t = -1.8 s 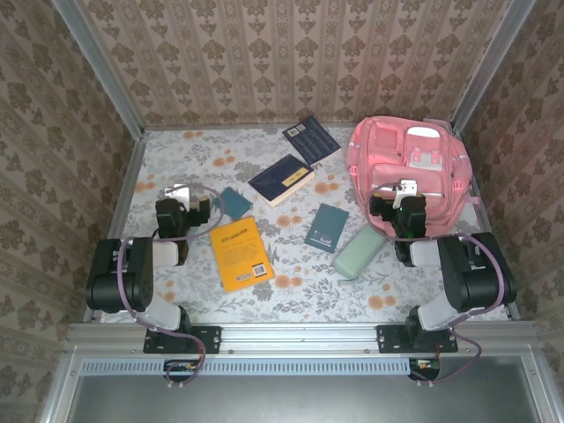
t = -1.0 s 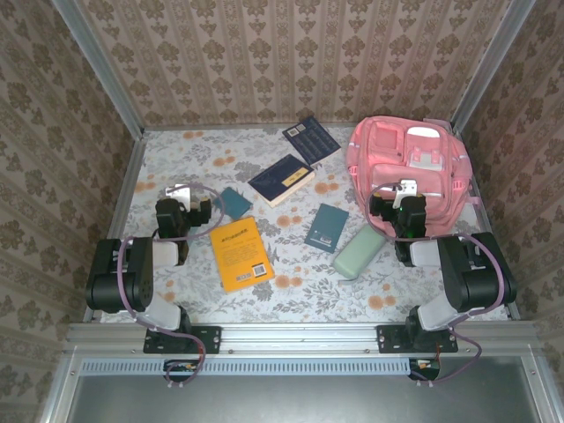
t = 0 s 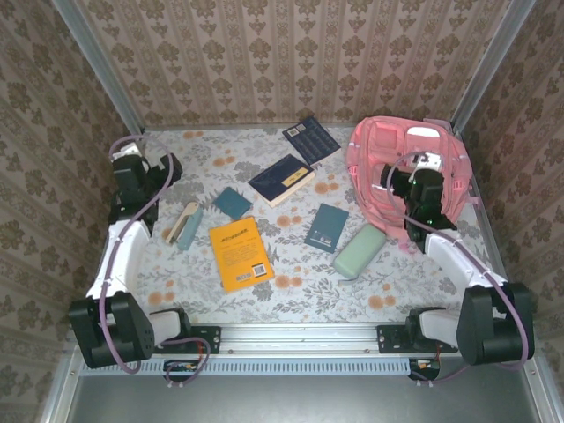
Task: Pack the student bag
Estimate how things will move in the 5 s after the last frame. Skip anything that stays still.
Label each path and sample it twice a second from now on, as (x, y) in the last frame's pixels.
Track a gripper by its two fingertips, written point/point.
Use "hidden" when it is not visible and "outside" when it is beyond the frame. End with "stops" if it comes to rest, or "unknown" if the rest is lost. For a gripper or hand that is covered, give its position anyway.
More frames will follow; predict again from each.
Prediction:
pink backpack: (409, 178) (396, 181) (382, 183) (375, 185) (375, 185) (358, 190) (351, 192) (356, 191) (359, 188) (349, 184) (343, 183)
navy book with yellow label: (281, 180) (281, 180) (281, 180) (281, 180) (281, 180) (270, 175) (265, 173) (265, 173) (265, 173) (261, 166) (257, 163)
yellow book: (241, 254) (240, 254) (239, 254) (239, 255) (239, 255) (232, 258) stops
teal notebook: (327, 227) (311, 228) (294, 229) (285, 230) (285, 230) (265, 230) (257, 230) stops
mint green pencil case: (360, 251) (345, 259) (330, 266) (321, 271) stops
robot's left gripper: (141, 175)/(170, 160) (172, 192)/(201, 181) (183, 198)/(212, 190) (201, 199)/(230, 196) (241, 207)/(270, 205) (244, 205)/(274, 204) (259, 209)/(284, 207) (282, 221)/(299, 220) (295, 206)/(295, 206) (280, 182)/(280, 182) (271, 180)/(282, 179)
robot's right gripper: (392, 167)/(424, 174) (376, 196)/(405, 207) (308, 205)/(336, 210) (302, 190)/(332, 190) (327, 230)/(352, 225) (277, 226)/(297, 220) (312, 219)/(334, 215) (351, 238)/(372, 237) (368, 253)/(384, 255) (356, 232)/(369, 233) (337, 217)/(350, 217)

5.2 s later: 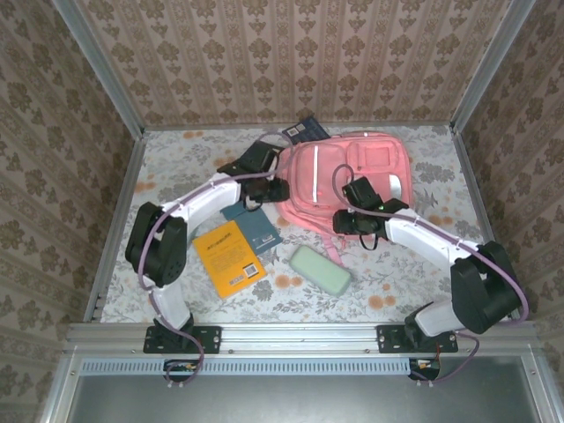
robot's left gripper: (273, 195)/(285, 195) (292, 222)/(304, 223) (288, 219)/(300, 220) (286, 220)/(298, 220) (286, 220)/(298, 220) (287, 221)/(299, 221) (294, 221)/(306, 221) (295, 223)/(307, 223) (296, 221)/(308, 221) (298, 220)/(310, 221) (321, 221)/(330, 223)
robot's right gripper: (338, 224)/(351, 224) (341, 221)/(355, 220) (327, 209)/(339, 206) (327, 226)/(341, 222) (323, 224)/(337, 222) (326, 217)/(334, 217) (335, 217)/(347, 217) (349, 233)/(362, 226) (350, 242)/(357, 235) (351, 225)/(351, 225) (349, 217)/(350, 216)

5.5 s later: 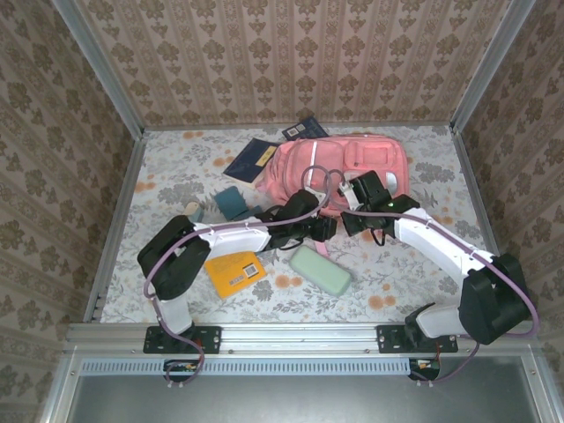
pink backpack: (336, 176) (335, 177) (334, 179) (334, 181) (343, 181) (346, 182) (349, 181) (354, 179) (361, 177) (372, 182) (378, 184)
robot's left gripper: (325, 224)/(334, 226) (330, 220)/(330, 220) (312, 218)/(313, 218) (299, 216)/(300, 216) (330, 227)/(330, 227) (335, 233)/(335, 233) (327, 234)/(327, 234) (299, 213)/(299, 213) (295, 206)/(295, 206) (317, 221)/(317, 221) (319, 230)/(319, 230)
robot's right gripper: (349, 218)/(349, 218) (347, 215)/(347, 215) (350, 215)/(350, 214) (348, 214)/(363, 211) (361, 224)/(377, 233) (360, 221)/(367, 242) (359, 217)/(359, 218) (374, 212)/(375, 214) (384, 198)/(393, 215) (381, 214)/(395, 232) (351, 220)/(359, 234)

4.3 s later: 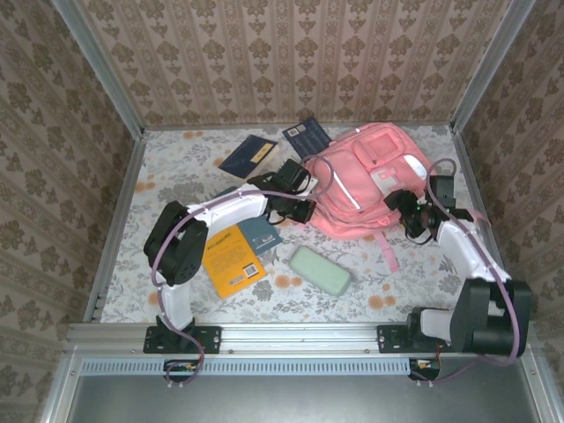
pink backpack: (368, 181) (378, 183) (379, 184) (379, 185) (376, 184) (372, 183) (377, 184) (381, 185) stops
robot's left gripper: (309, 215)/(309, 215) (319, 229)/(319, 229) (321, 231)/(321, 231) (324, 232)/(324, 233) (322, 231)/(322, 231) (299, 217)/(299, 217) (322, 233)/(322, 233) (321, 233)/(321, 233) (304, 208)/(304, 208) (305, 200)/(305, 200) (310, 202)/(310, 202)
robot's right gripper: (387, 203)/(400, 221) (358, 225)/(368, 239) (350, 220)/(355, 234) (352, 224)/(357, 237) (357, 234)/(357, 234) (380, 229)/(381, 231) (354, 235)/(362, 251) (356, 242)/(356, 242) (377, 240)/(377, 241) (385, 224)/(393, 234) (339, 205)/(351, 209)

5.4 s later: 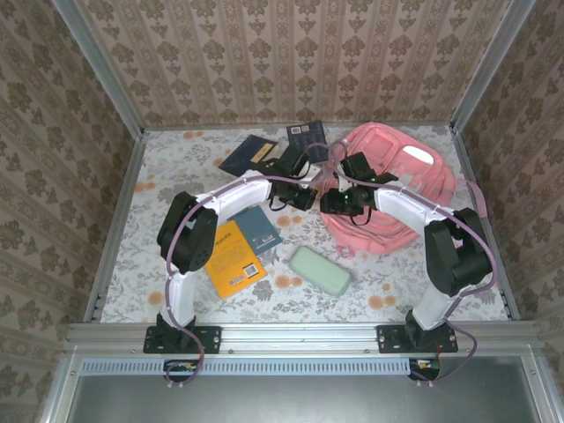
robot's left gripper: (310, 203)/(310, 204) (309, 209)/(314, 210) (311, 210)/(315, 211) (307, 210)/(312, 212) (297, 201)/(303, 202) (305, 203)/(313, 204) (320, 181)/(328, 182) (327, 183)/(335, 184) (330, 190)/(336, 190) (332, 191)/(332, 191) (326, 168)/(326, 168)
robot's right gripper: (324, 208)/(335, 209) (336, 209)/(348, 212) (336, 209)/(348, 212) (332, 209)/(347, 211) (327, 218)/(334, 217) (340, 204)/(340, 204) (345, 200)/(345, 200) (348, 200)/(348, 200) (349, 198)/(349, 199) (349, 198)/(349, 198) (348, 202)/(348, 202)

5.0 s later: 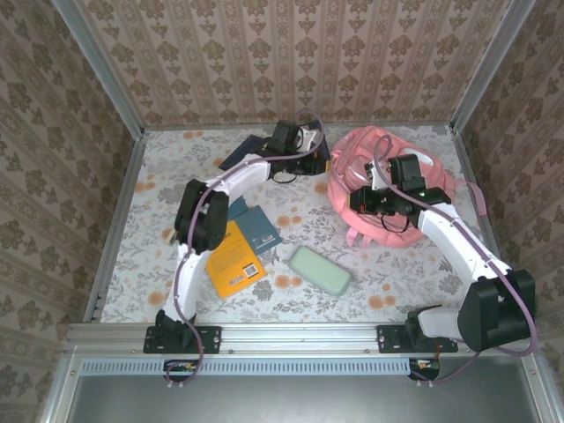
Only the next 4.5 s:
navy book with yellow label: (248, 159) (248, 159) (248, 159) (248, 159) (248, 159) (251, 162) (254, 167) (258, 172) (264, 178) (264, 178)
teal notebook: (257, 230) (257, 230) (257, 230) (257, 230) (257, 230) (258, 231) (259, 232) (260, 234) (262, 241) (262, 241)
robot's left gripper: (326, 168)/(326, 168) (324, 163)/(330, 163) (287, 151)/(303, 150) (259, 192)/(279, 190) (230, 194)/(252, 189) (225, 173)/(233, 170) (240, 166)/(244, 164) (257, 191)/(260, 188) (249, 177)/(259, 170) (238, 177)/(250, 171)
robot's right gripper: (348, 202)/(349, 202) (344, 207)/(344, 207) (320, 189)/(330, 191) (335, 192)/(349, 192) (325, 227)/(339, 225) (310, 204)/(324, 203) (296, 195)/(309, 195) (289, 194)/(302, 194) (283, 192)/(296, 195) (281, 183)/(294, 188)

